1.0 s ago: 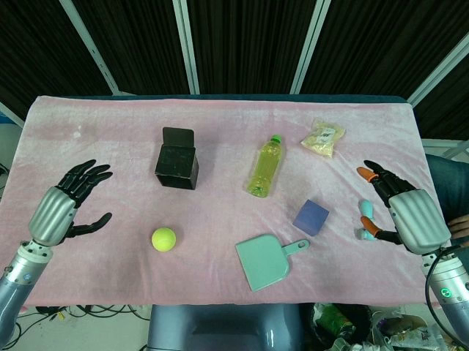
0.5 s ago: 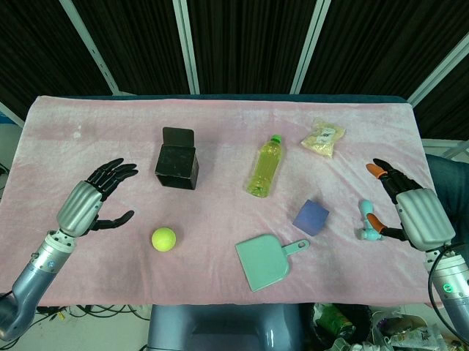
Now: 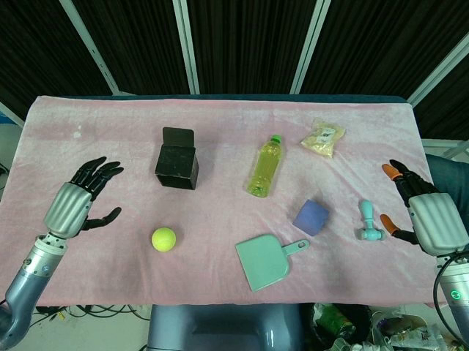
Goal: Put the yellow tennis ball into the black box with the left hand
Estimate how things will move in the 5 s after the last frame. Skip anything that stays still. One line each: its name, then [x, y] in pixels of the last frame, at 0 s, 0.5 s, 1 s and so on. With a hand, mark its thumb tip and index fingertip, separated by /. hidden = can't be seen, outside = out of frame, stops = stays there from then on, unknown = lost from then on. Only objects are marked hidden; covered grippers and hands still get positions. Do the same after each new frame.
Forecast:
yellow tennis ball: [163, 239] [163, 239] [163, 239] [163, 239] [163, 239] [163, 239] [164, 237] [164, 225] [165, 203] [168, 187] [176, 179]
left robot hand: [120, 208]/[123, 169] [81, 233]/[82, 192] [95, 236]/[95, 222] [124, 243]/[121, 242] [147, 246]/[143, 246] [166, 255]/[162, 256] [172, 250]/[167, 251] [173, 237]/[168, 238] [174, 214]/[168, 215] [181, 200]/[176, 202] [190, 192]/[185, 194]
right robot hand: [381, 215]/[383, 165] [404, 251]/[408, 204] [407, 260]/[411, 216] [408, 265]/[411, 221] [409, 266]/[412, 222] [412, 265]/[417, 220] [413, 264]/[419, 219] stops

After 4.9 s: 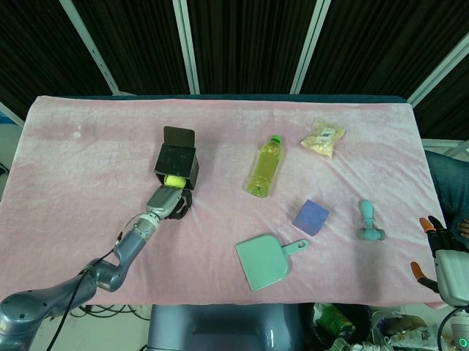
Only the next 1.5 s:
yellow tennis ball: [175, 181] [179, 172] stops
robot's left hand: [180, 205] [184, 197] [188, 196] [189, 192]

